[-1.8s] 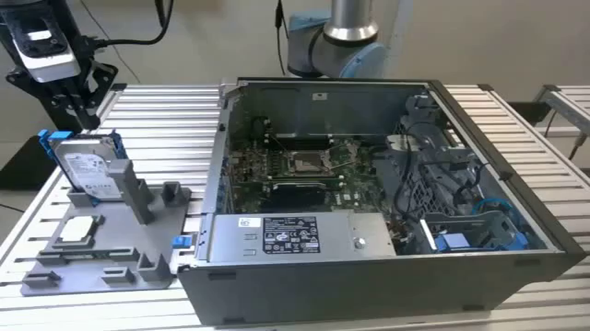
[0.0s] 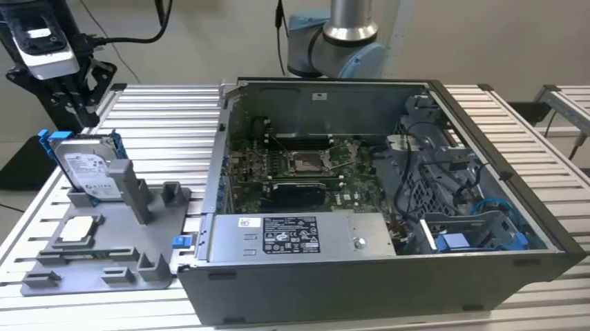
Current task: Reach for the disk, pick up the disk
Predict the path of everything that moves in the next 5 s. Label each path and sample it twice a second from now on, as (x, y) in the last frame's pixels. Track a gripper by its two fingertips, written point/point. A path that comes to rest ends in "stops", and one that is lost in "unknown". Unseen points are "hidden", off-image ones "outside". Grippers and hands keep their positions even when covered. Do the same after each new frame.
gripper: (95, 124)/(95, 124) (83, 122)/(83, 122) (72, 120)/(72, 120) (64, 120)/(64, 120) (62, 121)/(62, 121) (60, 121)/(60, 121) (57, 124)/(57, 124) stops

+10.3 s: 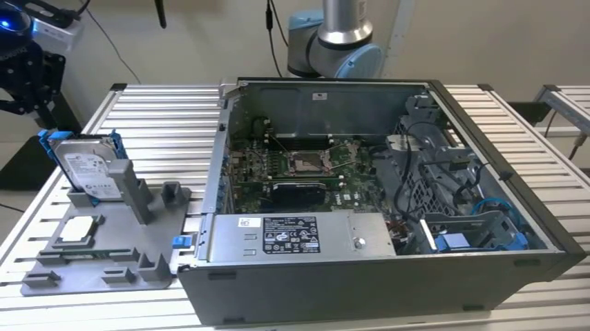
gripper: (52, 127)/(52, 127) (53, 128)/(53, 128) (54, 129)/(54, 129) (54, 129)/(54, 129) (70, 106)/(30, 140) (72, 109)/(35, 142) (73, 113)/(40, 147) (74, 117)/(45, 151) (75, 120)/(49, 154) (78, 124)/(53, 158) (81, 127)/(58, 162)

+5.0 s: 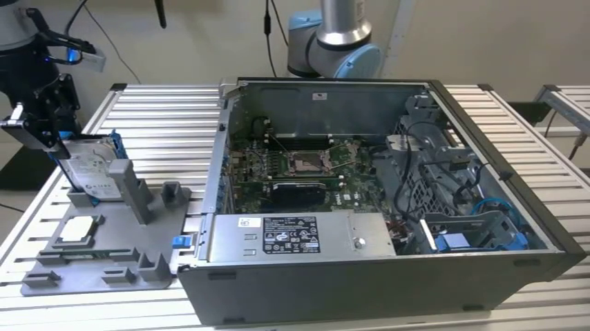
gripper: (81, 127)/(58, 162) (83, 130)/(60, 165) (84, 135)/(62, 169) (86, 139)/(65, 173) (88, 142)/(67, 177) (90, 144)/(70, 179) (90, 144)/(70, 179) (84, 166)/(84, 166) stops

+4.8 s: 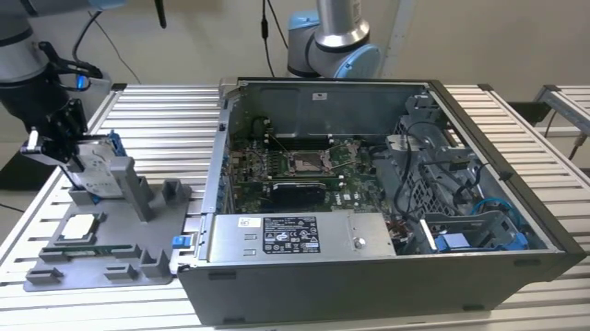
hard disk in blue caddy: (93, 166) (93, 164) (92, 162) (91, 160) (90, 156) (88, 154) (88, 152) (87, 151) (86, 149) (84, 146) (83, 143)
gripper: (84, 166)/(84, 166) (83, 164)/(83, 164) (82, 162)/(82, 162) (80, 159)/(80, 159) (78, 156)/(78, 156) (76, 153)/(76, 153) (75, 152)/(75, 152) (74, 150)/(74, 150) (73, 148)/(73, 148) (71, 145)/(71, 145) (68, 141)/(68, 141)

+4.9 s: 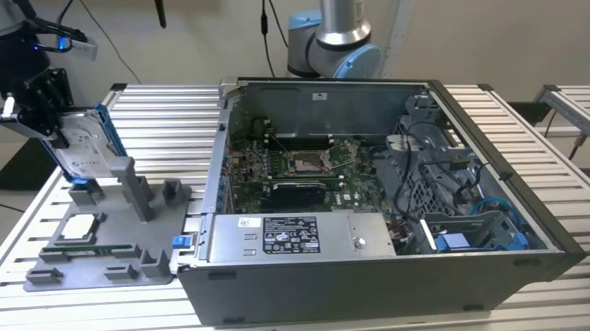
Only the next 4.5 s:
hard disk in blue caddy: (83, 143) (81, 139) (79, 134) (76, 129) (73, 124) (71, 119) (68, 113) (65, 108) (61, 102) (58, 96)
gripper: (69, 142)/(69, 142) (66, 137)/(66, 137) (63, 133)/(63, 133) (60, 127)/(60, 127) (57, 122)/(57, 122) (53, 116)/(53, 116) (50, 111)/(50, 111) (46, 106)/(46, 106) (42, 99)/(42, 99) (37, 91)/(37, 91)

